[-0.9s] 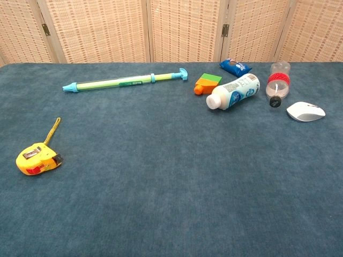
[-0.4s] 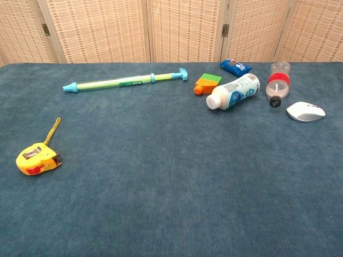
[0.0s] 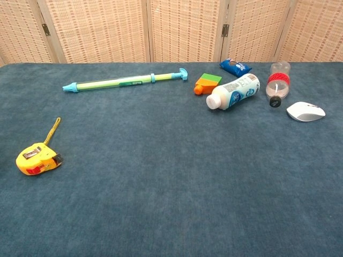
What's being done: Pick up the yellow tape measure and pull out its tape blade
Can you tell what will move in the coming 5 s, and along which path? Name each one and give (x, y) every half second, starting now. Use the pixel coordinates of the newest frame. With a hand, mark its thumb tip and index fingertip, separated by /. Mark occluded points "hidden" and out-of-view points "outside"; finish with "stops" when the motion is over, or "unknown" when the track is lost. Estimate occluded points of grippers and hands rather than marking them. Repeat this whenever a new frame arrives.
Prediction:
yellow tape measure: (39, 158) (39, 158) (39, 158) (38, 158) (36, 160) (37, 161) (38, 160) (40, 158) (46, 148) (54, 112) (74, 78)
left robot hand: outside outside (10, 167)/(52, 128) (16, 170)/(53, 141) (13, 173)/(48, 147) (17, 172)/(49, 145) (17, 173)/(49, 144) (24, 171)/(52, 147) (32, 161)/(56, 135) (40, 126)/(62, 98) (59, 93)/(80, 61)
right robot hand: outside outside outside outside outside outside outside outside outside (342, 67)/(336, 41) (279, 67)/(263, 45)

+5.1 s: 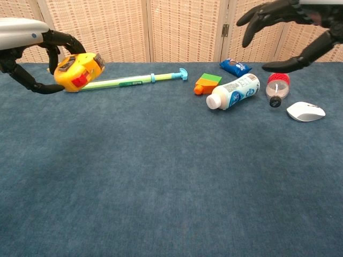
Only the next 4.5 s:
yellow tape measure: (78, 71) (106, 71) (119, 73) (124, 73) (123, 73) (120, 73) (118, 74) (113, 76) (90, 88) (76, 97)
left robot hand: (63, 87)/(85, 55) (91, 88)/(112, 54) (104, 90)/(125, 56) (110, 90)/(130, 55) (109, 90)/(129, 55) (106, 89)/(125, 56) (105, 90)/(124, 57) (99, 93)/(117, 59) (77, 103)/(95, 73) (62, 111)/(79, 82)
right robot hand: (263, 67)/(244, 46) (203, 64)/(193, 49) (168, 66)/(162, 55) (154, 67)/(150, 58) (150, 69)/(148, 60) (151, 70)/(153, 60) (148, 67)/(156, 59) (153, 62)/(160, 55) (189, 49)/(195, 42) (233, 21)/(239, 13)

